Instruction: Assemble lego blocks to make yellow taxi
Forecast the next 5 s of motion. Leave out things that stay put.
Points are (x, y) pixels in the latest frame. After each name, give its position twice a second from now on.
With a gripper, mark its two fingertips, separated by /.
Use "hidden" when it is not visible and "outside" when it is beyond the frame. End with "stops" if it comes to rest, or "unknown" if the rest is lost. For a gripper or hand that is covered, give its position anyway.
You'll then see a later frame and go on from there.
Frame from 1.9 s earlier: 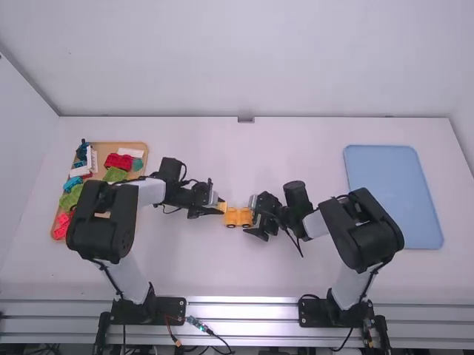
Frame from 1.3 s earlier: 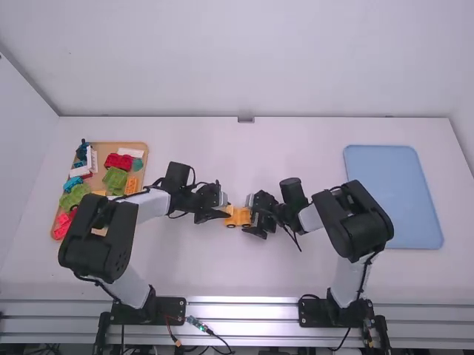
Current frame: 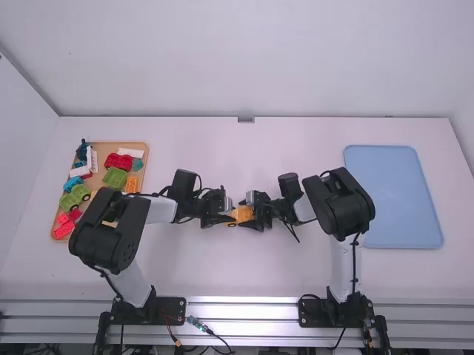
robot's left gripper: (235, 210)/(235, 218) (235, 209)/(235, 217) (235, 209)/(235, 217) (233, 209)/(234, 216) (233, 209)/(234, 217) (233, 210)/(233, 217) (233, 207)/(233, 220) (231, 211)/(232, 219) (230, 210)/(230, 210) (231, 211)/(231, 211) (232, 213)/(232, 213)

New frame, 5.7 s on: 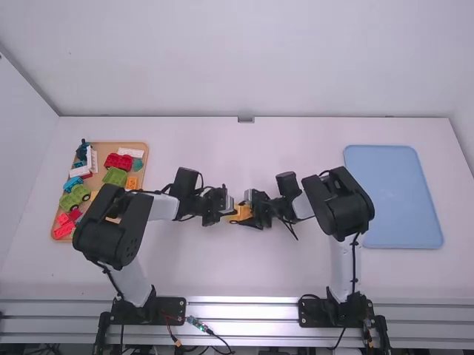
robot's left gripper: (237, 212)/(237, 212) (241, 212)/(241, 212) (240, 211)/(240, 211) (234, 212)/(234, 212) (224, 181)/(224, 193) (182, 145)/(196, 170) (158, 142)/(180, 160) (122, 162)/(152, 162) (142, 170)/(167, 161) (101, 181)/(117, 155) (86, 203)/(90, 179)
robot's right gripper: (239, 222)/(239, 205) (240, 221)/(241, 204) (240, 220)/(241, 204) (239, 222)/(239, 205) (239, 224)/(240, 202) (247, 224)/(249, 199) (263, 223)/(270, 198) (281, 188)/(301, 166) (282, 174)/(303, 152) stops

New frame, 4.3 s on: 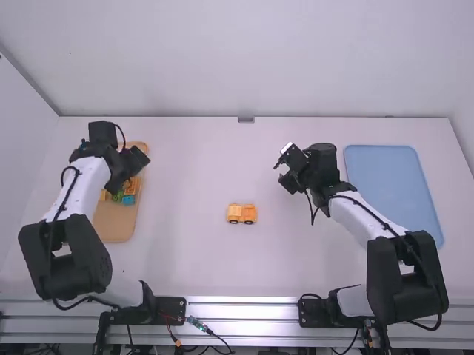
robot's left gripper: (120, 183)/(142, 162) (90, 201)/(95, 176) (85, 202)/(88, 178) (97, 206)/(100, 186) (97, 203)/(100, 183) (100, 206)/(103, 187) (102, 205)/(104, 191) (102, 201)/(103, 193) (103, 201)/(104, 193) (105, 200)/(106, 192) (103, 203)/(104, 196)

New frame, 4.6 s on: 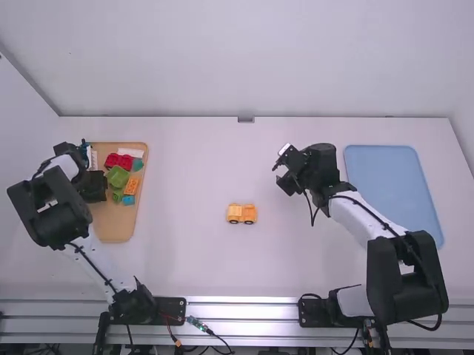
yellow lego brick: hidden hidden hidden (182, 160) (203, 168) (224, 175) (232, 178) (232, 179) stops
robot's left gripper: (105, 199)/(106, 192) (101, 204)/(103, 197) (109, 180)/(113, 172) (182, 163)/(188, 162) (228, 174)/(231, 180) (235, 176)/(236, 185) (235, 179)/(236, 187) (236, 180)/(236, 189) (236, 182)/(236, 191) stops
robot's right gripper: (278, 176)/(298, 153) (278, 175)/(298, 153) (273, 175)/(292, 152) (256, 174)/(272, 149) (246, 179)/(250, 154) (239, 190)/(237, 169) (235, 188)/(234, 175) (235, 188)/(233, 175) (233, 190)/(231, 176) stops

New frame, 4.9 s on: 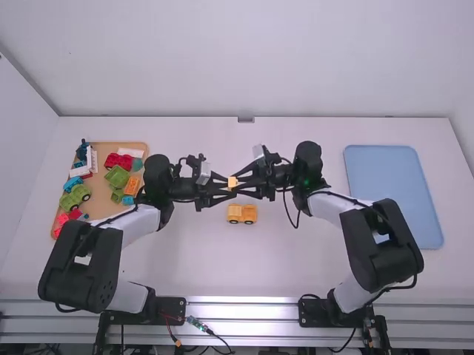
yellow lego brick: (233, 183) (239, 180) (246, 176) (256, 178) hidden (282, 217) stops
robot's left gripper: (236, 184)/(236, 193) (236, 178)/(236, 200) (226, 169)/(233, 196) (201, 155)/(212, 180) (188, 149)/(201, 169) (189, 147)/(201, 169) (188, 146)/(201, 168) (183, 144)/(199, 164) (210, 172)/(214, 203) (226, 177)/(226, 209) (227, 180)/(227, 211)
robot's right gripper: (233, 188)/(231, 179) (233, 187)/(231, 179) (237, 182)/(237, 173) (251, 175)/(254, 171) (271, 198)/(275, 191) (279, 217)/(281, 210) (274, 220)/(281, 195) (272, 195)/(283, 165) (271, 225)/(278, 195) (278, 232)/(285, 204) (277, 224)/(281, 199)

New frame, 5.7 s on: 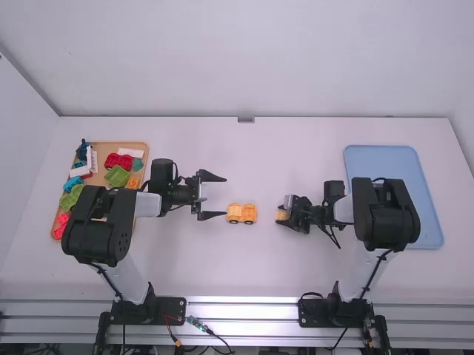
yellow lego brick: (282, 214) (283, 214) (283, 214) (283, 214) (281, 213) (274, 211) (269, 211) (260, 207) (253, 207) (249, 208) (247, 209)
robot's left gripper: (227, 181)/(227, 212) (227, 181)/(227, 212) (227, 188)/(226, 218) (236, 194)/(235, 224) (239, 197)/(237, 226) (247, 200)/(245, 226) (246, 204)/(245, 220) stops
robot's right gripper: (277, 221)/(279, 208) (277, 220)/(279, 208) (277, 221)/(279, 208) (277, 218)/(278, 210) (276, 218)/(277, 210) (269, 215)/(270, 207) (263, 216)/(263, 208) (255, 213)/(254, 204) (250, 209)/(250, 201) (245, 209)/(245, 202) (241, 211)/(241, 204)

